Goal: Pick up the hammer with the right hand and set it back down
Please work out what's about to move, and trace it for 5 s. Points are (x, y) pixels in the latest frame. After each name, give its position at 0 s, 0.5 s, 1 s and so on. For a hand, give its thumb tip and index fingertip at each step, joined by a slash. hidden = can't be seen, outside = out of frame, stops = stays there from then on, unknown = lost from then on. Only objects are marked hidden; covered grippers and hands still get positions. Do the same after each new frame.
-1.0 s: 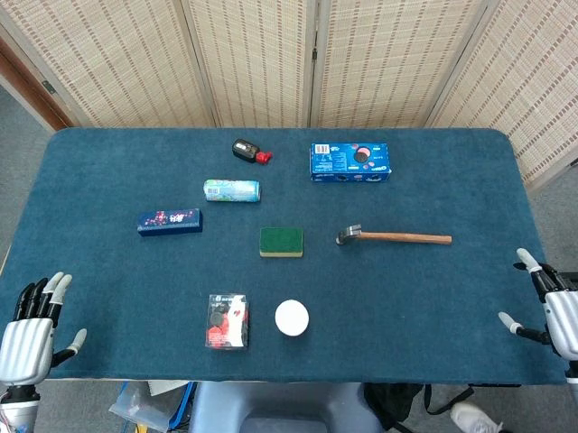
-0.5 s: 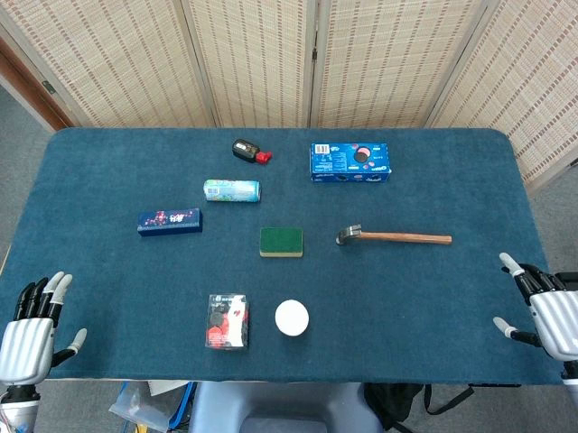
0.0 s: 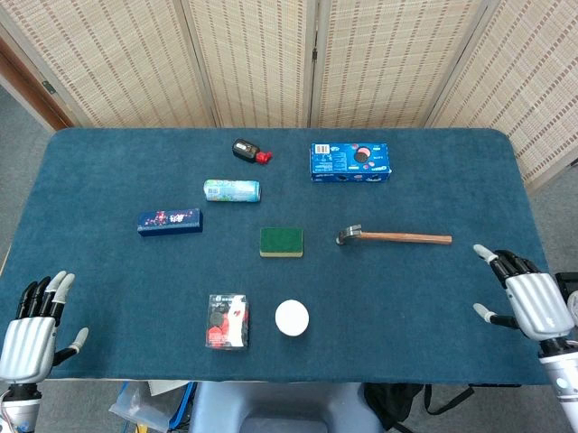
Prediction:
wooden-handled claw hammer: (389, 236) (389, 236) (389, 236) (389, 236) (389, 236) (389, 236) (390, 237) (393, 237) (406, 233) (414, 232) (404, 233)
left robot hand: (86, 330)/(72, 275) (79, 334)/(64, 280) (73, 337)/(56, 283) (67, 339)/(49, 285) (64, 340)/(46, 287) (63, 341)/(44, 288) stops
right robot hand: (475, 306)/(475, 246) (420, 269)/(410, 231) (388, 254)/(379, 222) (370, 248)/(361, 221) (366, 247)/(358, 224) (368, 244)/(361, 225) (370, 243)/(364, 226) (370, 240)/(365, 226) (378, 238)/(373, 226) (382, 237)/(377, 226) (372, 237)/(368, 226)

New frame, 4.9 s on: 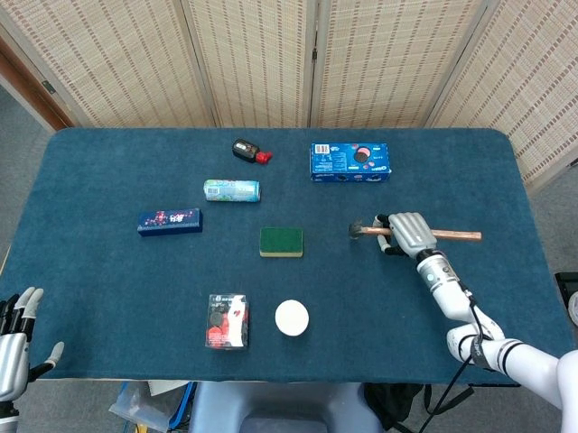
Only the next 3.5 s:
wooden-handled claw hammer: (411, 233) (376, 235) (346, 235) (351, 234) (369, 232) (387, 231) (385, 225) (385, 225)
right robot hand: (379, 236)/(375, 226) (345, 239)/(340, 228) (317, 239)/(312, 229) (321, 236)/(316, 226) (340, 233)/(337, 222) (359, 234)/(355, 223) (379, 230)/(376, 187) (450, 243)/(452, 195)

